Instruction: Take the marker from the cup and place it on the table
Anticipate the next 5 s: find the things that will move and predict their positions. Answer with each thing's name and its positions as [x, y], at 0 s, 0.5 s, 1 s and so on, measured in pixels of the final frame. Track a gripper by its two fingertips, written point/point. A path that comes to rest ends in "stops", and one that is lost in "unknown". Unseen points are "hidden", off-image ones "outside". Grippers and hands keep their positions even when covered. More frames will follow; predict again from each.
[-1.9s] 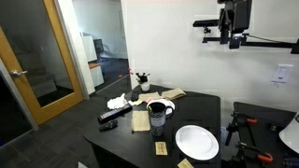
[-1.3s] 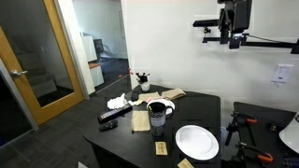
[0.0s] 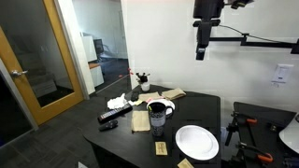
gripper: [198, 53]/[199, 59] [183, 67]/[179, 74] [177, 78]/[169, 87] [173, 85]/[165, 94] [172, 85]/[164, 94] [173, 86]/[164, 95] [170, 92]/[166, 98] [168, 95]/[164, 101] [163, 99]/[160, 104] [157, 102]/[154, 106] [156, 103]/[153, 107]

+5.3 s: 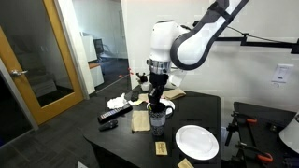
yellow highlighter marker: [154, 120] [154, 120] [154, 120] [154, 120] [154, 120] hidden hidden hidden hidden hidden [154, 111]
gripper: [156, 104]/[153, 108] [157, 107]/[155, 110] [158, 108]/[156, 112] [158, 110]/[156, 113] [157, 111]/[154, 114] [156, 111]/[154, 114] [155, 111]/[153, 115] [153, 112]/[152, 114] [153, 112]/[152, 114] [152, 110]/[151, 111] [150, 100]/[149, 102]

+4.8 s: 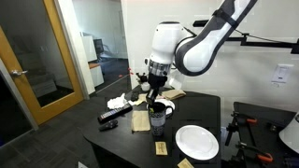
yellow highlighter marker: [154, 116] [153, 104] [156, 83] [164, 75] [177, 75] [189, 75] [191, 75] [190, 76] [189, 76] [189, 81] [193, 88]
gripper: [151, 105]/[150, 107] [150, 92]/[149, 94] [152, 75]/[151, 76] [162, 57]/[161, 58] [177, 55]/[176, 56] [189, 65]/[187, 66] [192, 68]/[190, 69] [190, 67]/[188, 68] [187, 69]/[186, 70] [187, 74]/[186, 75] [190, 81]/[189, 82]

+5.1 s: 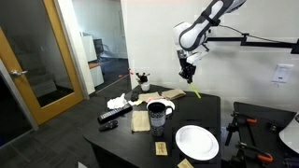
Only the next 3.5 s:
yellow highlighter marker: [194, 89] [196, 95] [197, 100] [197, 105] stops
gripper: [191, 82]/[189, 83] [192, 88]/[190, 89] [193, 94]/[192, 95] [194, 95]/[190, 98] [188, 85]/[181, 91] [182, 70]/[175, 76] [182, 57]/[174, 62] [187, 50]/[180, 55]

